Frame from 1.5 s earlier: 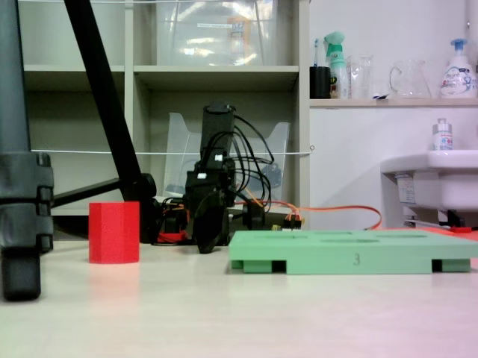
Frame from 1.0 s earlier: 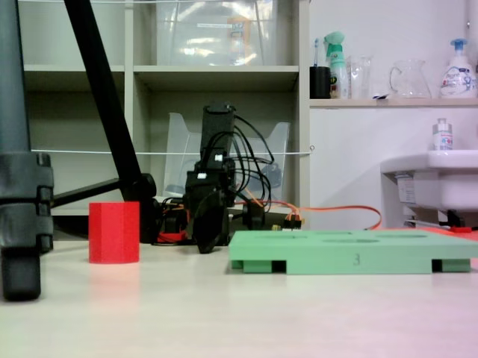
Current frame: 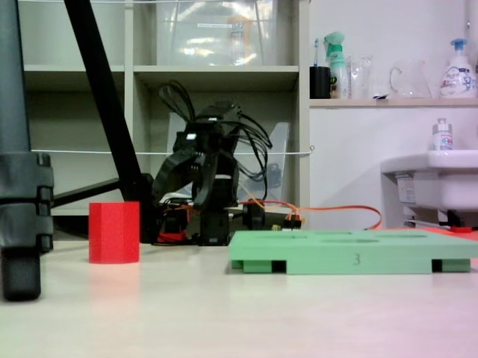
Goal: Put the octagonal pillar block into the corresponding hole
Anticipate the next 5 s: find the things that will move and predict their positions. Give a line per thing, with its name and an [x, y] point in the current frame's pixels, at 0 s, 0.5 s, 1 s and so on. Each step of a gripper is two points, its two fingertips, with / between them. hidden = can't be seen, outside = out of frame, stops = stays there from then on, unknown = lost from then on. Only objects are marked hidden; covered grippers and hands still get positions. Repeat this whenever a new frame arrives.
red octagonal pillar block: [114, 232] [114, 232] [114, 232] [114, 232] [114, 232] [114, 232] [112, 232] [125, 228] [190, 182] [284, 180] [328, 191]
black robot gripper: [155, 198]/[198, 208] [136, 188]/[184, 198] [117, 177]/[169, 188] [99, 176]/[155, 189] [84, 199]/[142, 208] [82, 209]/[142, 216] [79, 210]/[140, 218] [99, 204]/[158, 214] [164, 163]/[222, 171] [252, 165]/[313, 165] [291, 178]/[356, 173]

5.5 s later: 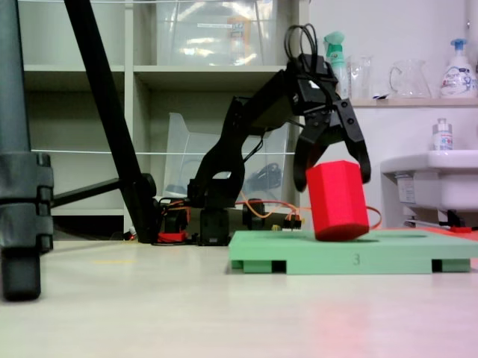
red octagonal pillar block: [338, 201] [348, 203] [347, 208] [347, 213] [347, 219] [348, 227] [349, 234] stops
black robot gripper: [300, 190]/[366, 182] [309, 191]/[375, 186] [309, 196]/[375, 191] [309, 202]/[374, 195] [309, 188]/[367, 183] [312, 146]/[348, 143] [315, 105]/[329, 104] [274, 155]/[282, 155] [223, 228]/[228, 228] [214, 248]/[219, 249] [215, 251]/[220, 251]

